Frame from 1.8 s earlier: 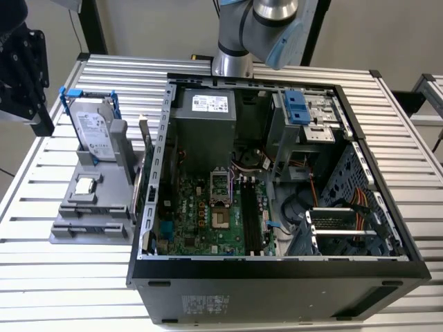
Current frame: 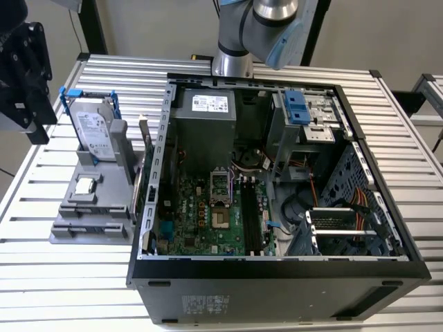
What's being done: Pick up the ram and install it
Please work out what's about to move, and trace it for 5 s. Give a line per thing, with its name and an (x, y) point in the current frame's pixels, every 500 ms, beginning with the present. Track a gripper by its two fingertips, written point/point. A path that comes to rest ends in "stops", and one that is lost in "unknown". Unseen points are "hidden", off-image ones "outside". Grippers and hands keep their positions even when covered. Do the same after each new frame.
black robot gripper: (39, 144)/(50, 124) (40, 146)/(50, 124) (40, 147)/(51, 125) (41, 149)/(52, 125) (41, 150)/(52, 126) (42, 151)/(53, 126) (43, 153)/(54, 128) (44, 156)/(55, 130) (45, 158)/(55, 132) stops

